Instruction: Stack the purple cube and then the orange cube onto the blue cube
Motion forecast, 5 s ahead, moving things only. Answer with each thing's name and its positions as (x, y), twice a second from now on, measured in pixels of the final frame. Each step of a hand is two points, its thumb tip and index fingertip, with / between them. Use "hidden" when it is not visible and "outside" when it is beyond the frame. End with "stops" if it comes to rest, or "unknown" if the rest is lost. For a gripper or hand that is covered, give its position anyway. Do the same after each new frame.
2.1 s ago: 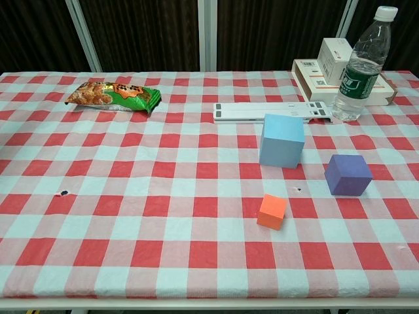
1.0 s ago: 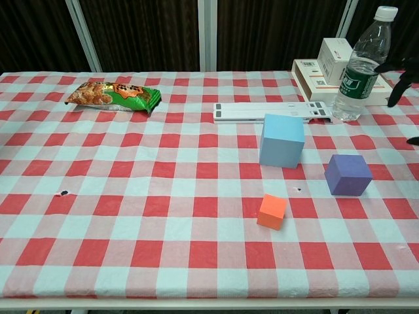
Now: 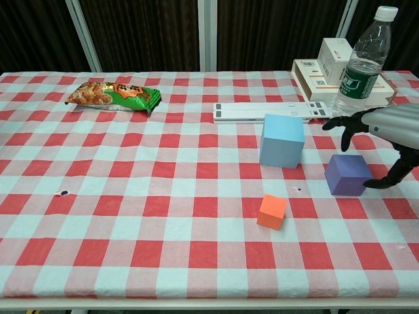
purple cube: (348, 175) (348, 175) (347, 122) (323, 93) (300, 100) (297, 109) (293, 115) stops
five-fingered robot hand: (364, 184)/(323, 128) (354, 184)/(314, 130) (352, 129)/(315, 67) (326, 98)/(297, 37) (299, 104)/(276, 49) (296, 114)/(270, 61) (293, 120)/(265, 66) (291, 112)/(260, 53) (286, 88)/(248, 26) (292, 159)/(239, 109) (294, 197)/(237, 160)

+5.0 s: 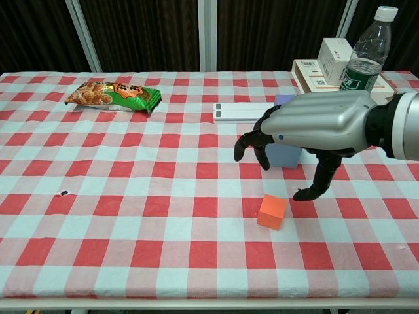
orange cube: (272, 212) (272, 212) (272, 212) (272, 212) (272, 212) (272, 212) (266, 209) (267, 209) (267, 209) (266, 208) (263, 207)
five-fingered robot hand: (294, 198)/(237, 160) (294, 199)/(234, 169) (291, 213)/(229, 191) (290, 214)/(230, 195) (286, 216)/(227, 199) (285, 218)/(227, 203) (276, 206)/(221, 191) (276, 198)/(220, 181) (282, 210)/(225, 196) (284, 211)/(228, 200) (276, 210)/(226, 200)

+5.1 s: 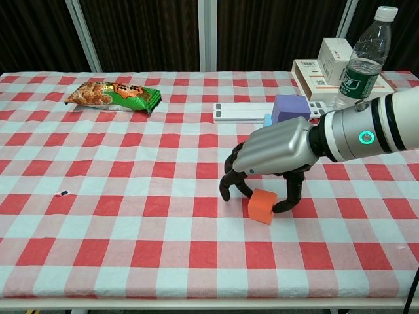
orange cube: (263, 207) (257, 194) (238, 111) (263, 62) (294, 64) (301, 77) (305, 85) (302, 88) (295, 87) (289, 80) (288, 68)
five-fingered robot hand: (274, 209)/(226, 200) (267, 198)/(223, 188) (246, 116)/(207, 100) (268, 69)/(237, 50) (296, 70)/(272, 52) (302, 84)/(281, 64) (305, 92)/(287, 71) (302, 94)/(285, 74) (295, 93)/(278, 73) (289, 86)/(268, 67) (294, 74)/(264, 60)

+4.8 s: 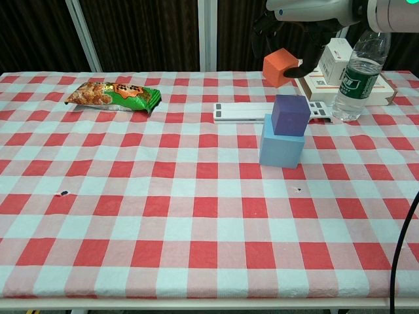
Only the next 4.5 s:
orange cube: (280, 67) (300, 70) (302, 69) (296, 76) (302, 78) (301, 89) (299, 91) (299, 94) (293, 90) (299, 94)
five-fingered robot hand: (284, 73)/(257, 58) (308, 74)/(274, 63) (312, 73)/(275, 65) (307, 79)/(268, 72) (316, 81)/(273, 75) (314, 91)/(272, 86) (312, 94)/(270, 88) (313, 97)/(268, 90) (302, 75)/(256, 58) (321, 24)/(282, 0)

